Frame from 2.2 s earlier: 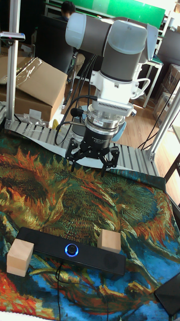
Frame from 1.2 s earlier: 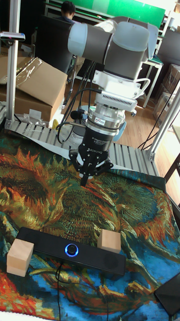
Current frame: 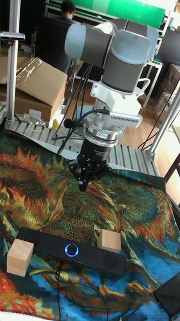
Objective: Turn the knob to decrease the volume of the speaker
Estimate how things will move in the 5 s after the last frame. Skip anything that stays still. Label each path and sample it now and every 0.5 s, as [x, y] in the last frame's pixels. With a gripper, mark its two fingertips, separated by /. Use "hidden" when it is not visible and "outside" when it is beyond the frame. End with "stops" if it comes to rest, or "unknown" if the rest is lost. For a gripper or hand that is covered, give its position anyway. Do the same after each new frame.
black two-finger gripper: [81, 191]/[84, 191] [84, 192]/[86, 192] [85, 193]/[88, 192] [87, 194]/[90, 194] [90, 196]/[93, 196] [78, 203]/[88, 202] [73, 214]/[85, 211] [69, 225]/[82, 220] [67, 228]/[81, 223] [66, 232]/[80, 225] [67, 241]/[79, 234]

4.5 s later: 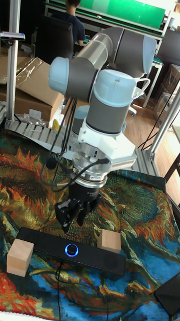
black two-finger gripper: [66, 232]/[80, 225] [67, 241]/[79, 234] [68, 250]/[79, 242] [68, 252]/[78, 243] [68, 253]/[77, 245] [69, 254]/[75, 245] [70, 255]/[74, 245] [71, 256]/[73, 246] [73, 256]/[73, 246] [73, 255]/[73, 246] [72, 254]/[72, 246]

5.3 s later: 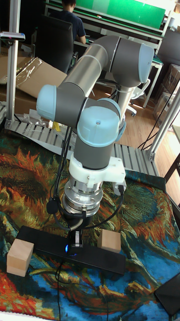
black two-finger gripper: [72, 253]/[72, 246] [72, 253]/[72, 246] [72, 253]/[71, 246] [72, 253]/[71, 246] [75, 254]/[73, 246] [76, 254]/[74, 247] [76, 255]/[74, 247] [76, 255]/[73, 247] [75, 255]/[73, 247] [75, 254]/[73, 247] [75, 253]/[73, 246]

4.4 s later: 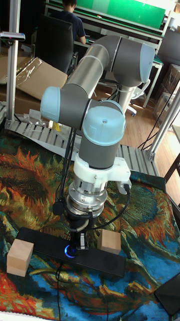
black two-finger gripper: [75, 255]/[73, 247] [75, 253]/[73, 246] [74, 252]/[74, 245] [74, 251]/[74, 244] [73, 250]/[72, 243] [73, 249]/[71, 243] [72, 250]/[71, 243] [71, 251]/[70, 244] [70, 254]/[70, 246] stops

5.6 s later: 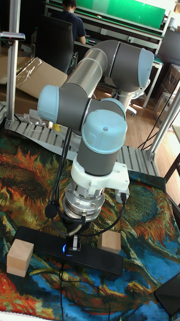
black speaker: [69, 253] [69, 254] [69, 254] [69, 253] [69, 254] [68, 257] [69, 260] [71, 261] [71, 261] stops
black volume knob with blue ring: [70, 249] [70, 250] [70, 250] [70, 249] [70, 251] [69, 254] [70, 257] [72, 257] [71, 256] [71, 256] [70, 255]
wooden block: [20, 258] [20, 258] [20, 258] [20, 258] [20, 258] [19, 259] [18, 261] stops
black two-finger gripper: [70, 254]/[70, 246] [70, 255]/[70, 247] [70, 255]/[70, 247] [71, 254]/[69, 247] [71, 255]/[68, 249] [72, 257]/[66, 252] [73, 260]/[67, 255] [76, 260]/[68, 255] [76, 259]/[67, 255] [75, 258]/[66, 254] [75, 257]/[65, 253]

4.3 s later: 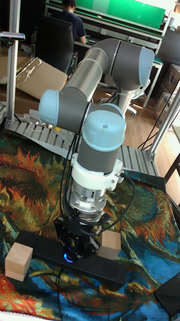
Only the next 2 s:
black two-finger gripper: [75, 258]/[67, 255] [75, 258]/[66, 253] [75, 257]/[65, 252] [75, 256]/[64, 250] [73, 249]/[66, 242]

